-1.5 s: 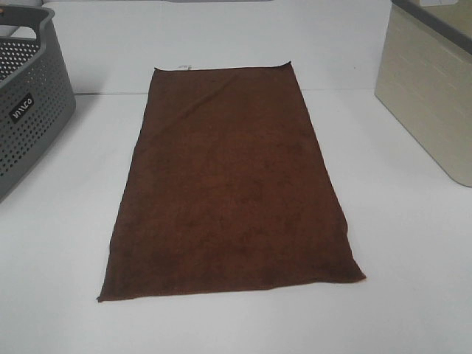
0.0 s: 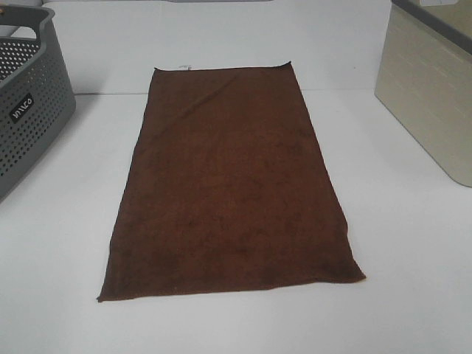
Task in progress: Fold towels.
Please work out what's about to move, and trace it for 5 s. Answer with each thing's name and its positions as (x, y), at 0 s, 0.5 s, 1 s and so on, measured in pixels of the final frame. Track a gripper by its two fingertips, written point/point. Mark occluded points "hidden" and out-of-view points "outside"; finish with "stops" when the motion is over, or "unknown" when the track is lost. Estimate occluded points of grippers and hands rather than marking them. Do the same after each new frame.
brown towel: (229, 189) (229, 189) (229, 189) (229, 189) (229, 189) (229, 189) (229, 189) (229, 189) (229, 189) (228, 193) (229, 216)
left gripper: outside outside outside outside (7, 195)/(7, 204) (47, 212)/(36, 226) (93, 231)/(69, 252) (130, 247)/(100, 270) (129, 245)/(119, 257) (121, 245)/(119, 252) (103, 275)/(101, 284)
right gripper: outside outside outside outside (417, 235)/(420, 244) (383, 235)/(398, 248) (344, 235)/(371, 253) (314, 237)/(348, 257) (326, 246)/(339, 256) (336, 244)/(339, 251) (351, 279)/(355, 288)

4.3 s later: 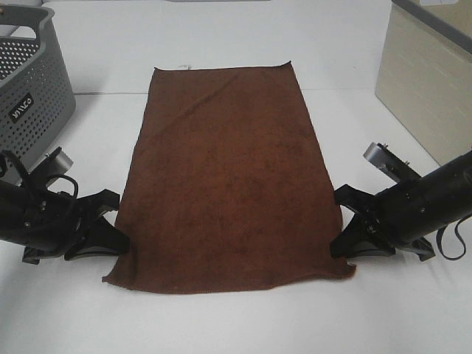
brown towel: (229, 189) (228, 201) (229, 232) (232, 181) (234, 154) (235, 135) (233, 124) (232, 130) stops
left gripper: (128, 243)/(126, 249) (112, 255)/(110, 263) (94, 297)/(91, 307) (113, 204)/(110, 211) (141, 123)/(138, 129) (153, 80)/(150, 85) (150, 69)/(147, 73) (164, 74)/(140, 87) (167, 85)/(133, 103) (161, 105)/(125, 126) (156, 128)/(118, 148)
right gripper: (331, 248)/(335, 254) (343, 253)/(346, 260) (360, 309)/(364, 319) (343, 201)/(347, 207) (328, 124)/(331, 128) (317, 82)/(320, 87) (311, 76)/(314, 81) (298, 81)/(321, 90) (291, 86)/(324, 103) (292, 96)/(327, 119) (297, 112)/(333, 135)

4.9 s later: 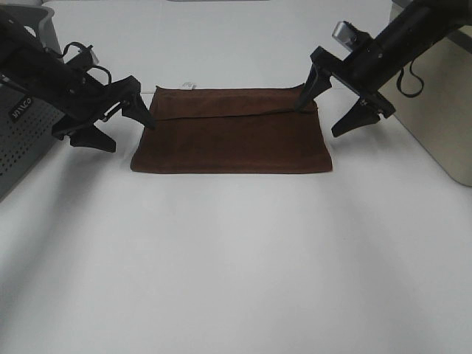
brown towel: (232, 132) (232, 132) (232, 132) (233, 134) (229, 152) (228, 146) (226, 130) (223, 128) (221, 130) (216, 129) (211, 128)
left gripper: (153, 126)/(115, 148) (161, 133)/(127, 149) (167, 140)/(139, 150) (159, 145)/(148, 150) (142, 168)/(139, 171) (139, 140)/(136, 143) (141, 109)/(137, 112) (151, 106)/(129, 120) (155, 107)/(124, 125) (146, 105)/(126, 117) (136, 103)/(128, 110)
right gripper: (296, 108)/(333, 133) (298, 123)/(332, 143) (301, 137)/(330, 152) (307, 145)/(319, 151) (314, 166)/(318, 168) (315, 139)/(318, 142) (308, 113)/(311, 116) (295, 104)/(317, 114) (287, 95)/(323, 111) (284, 86)/(321, 104) (282, 77)/(319, 97)

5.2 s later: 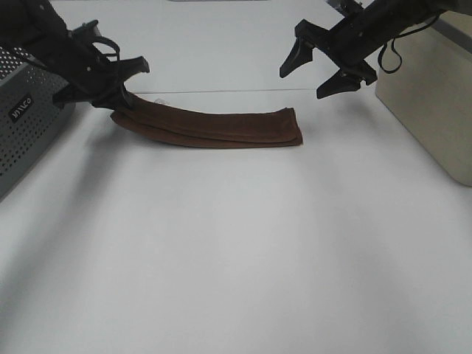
brown towel: (209, 128) (223, 119) (234, 124) (238, 128) stops
left gripper: (133, 103)/(129, 107) (192, 73)/(187, 77) (249, 61)/(229, 76) (241, 27)/(207, 48) (191, 19)/(155, 39) (187, 27)/(150, 46) (186, 30)/(147, 49) outside outside outside outside
right gripper: (281, 74)/(318, 94) (287, 63)/(326, 83) (304, 63)/(347, 79) (280, 54)/(319, 76) (204, 70)/(235, 98) (220, 95)/(252, 121) (251, 103)/(283, 125) (307, 86)/(330, 103) (364, 68)/(376, 81) (401, 57)/(407, 66) outside

